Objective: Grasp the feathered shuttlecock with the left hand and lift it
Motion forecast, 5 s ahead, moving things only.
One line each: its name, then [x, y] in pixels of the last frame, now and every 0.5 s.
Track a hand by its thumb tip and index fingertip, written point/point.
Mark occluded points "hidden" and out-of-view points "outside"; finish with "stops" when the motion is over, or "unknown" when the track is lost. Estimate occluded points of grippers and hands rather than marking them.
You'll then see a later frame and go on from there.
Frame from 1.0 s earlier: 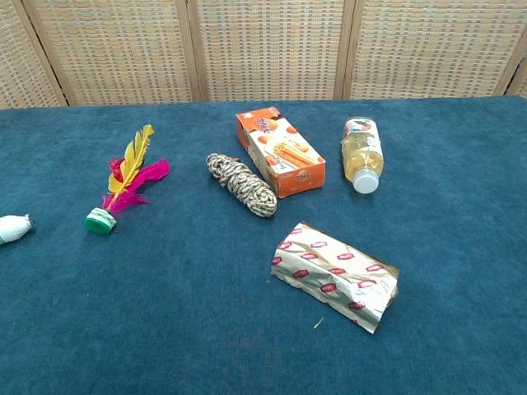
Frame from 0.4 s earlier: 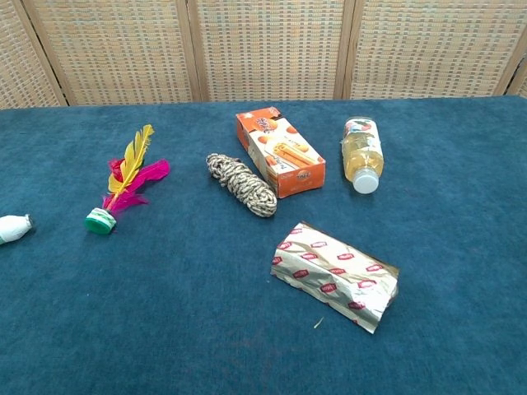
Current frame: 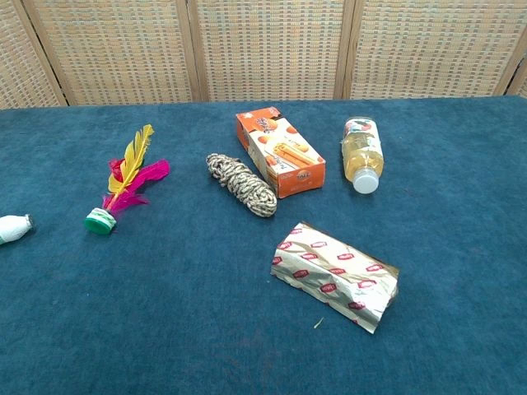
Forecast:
colorful feathered shuttlecock: [126, 181] [126, 181] [126, 181] [126, 181] [126, 181] [126, 181] [126, 181] [127, 181] [129, 181] [128, 176] [124, 170]
five-fingered robot hand: outside outside outside [61, 136]/[55, 117] [113, 144]/[106, 129] [129, 154]/[121, 139] [140, 160]/[133, 145] [151, 165]/[144, 150] [155, 164]/[149, 153] [153, 158]/[147, 151] [146, 148]/[139, 143]

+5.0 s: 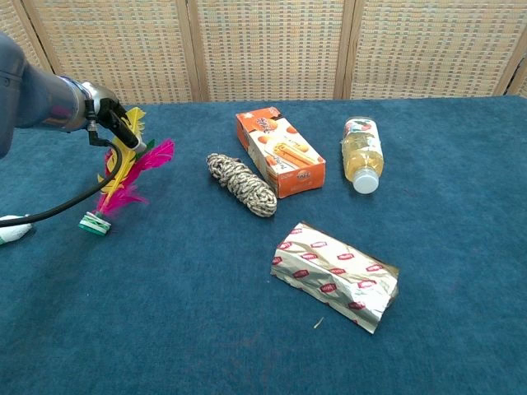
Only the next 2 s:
colorful feathered shuttlecock: [124, 170] [114, 168] [101, 169] [68, 178] [62, 184]
five-fingered robot hand: [146, 148]/[139, 143] [133, 138]/[128, 134] [113, 142]/[106, 137] [82, 137]/[74, 131] [68, 117]/[58, 112]

